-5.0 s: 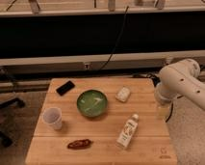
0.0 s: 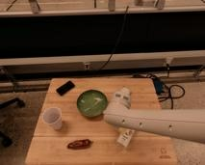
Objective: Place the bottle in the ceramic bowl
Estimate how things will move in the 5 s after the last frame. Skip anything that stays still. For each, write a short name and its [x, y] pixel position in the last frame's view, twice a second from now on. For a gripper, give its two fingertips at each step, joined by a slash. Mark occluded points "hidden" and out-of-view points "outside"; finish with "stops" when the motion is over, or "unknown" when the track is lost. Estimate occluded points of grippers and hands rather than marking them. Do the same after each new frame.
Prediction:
robot's right gripper: [122, 132]/[105, 115] [120, 131]/[103, 115] [117, 129]/[102, 116] [113, 126]/[102, 117] [112, 126]/[98, 115] [113, 128]/[94, 115] [106, 124]/[98, 118] [103, 122]/[96, 118] [107, 125]/[90, 116] [104, 123]/[91, 116] [103, 123]/[94, 119]

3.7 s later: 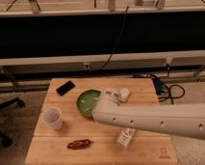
clear bottle with white label: [127, 133] [127, 133] [127, 133] [127, 133] [127, 133] [127, 133] [127, 133] [127, 133] [128, 133] [127, 128] [126, 122]
robot's right gripper: [105, 123]/[94, 116] [106, 125]/[90, 117] [104, 123]/[92, 117] [106, 123]/[93, 116] [125, 122]/[104, 111] [136, 127]/[115, 115] [139, 137]/[119, 123] [138, 140]/[118, 126] [133, 139]/[121, 131] [128, 135]/[126, 134] [125, 125]/[124, 124]

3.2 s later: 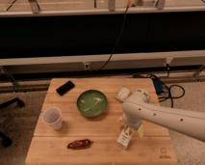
clear bottle with white label: [127, 133] [127, 133] [128, 133] [127, 126] [124, 121] [121, 115] [115, 108] [110, 105] [106, 103] [104, 101] [102, 99]
robot's right gripper: [139, 138]/[119, 125] [137, 140]/[118, 127] [131, 138]/[123, 133] [126, 130]/[125, 129] [124, 125]/[123, 124] [120, 116]/[118, 115] [115, 111]/[114, 111] [110, 108]/[109, 108] [108, 106]/[107, 106] [106, 104]/[105, 103] [104, 102]/[103, 102]

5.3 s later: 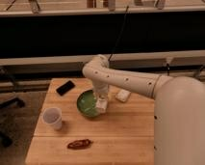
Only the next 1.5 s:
clear bottle with white label: [102, 98] [101, 97] [100, 96] [100, 94]
robot's right gripper: [104, 101]/[103, 101] [103, 100]/[102, 100] [103, 99]/[101, 99] [105, 98]/[98, 99]

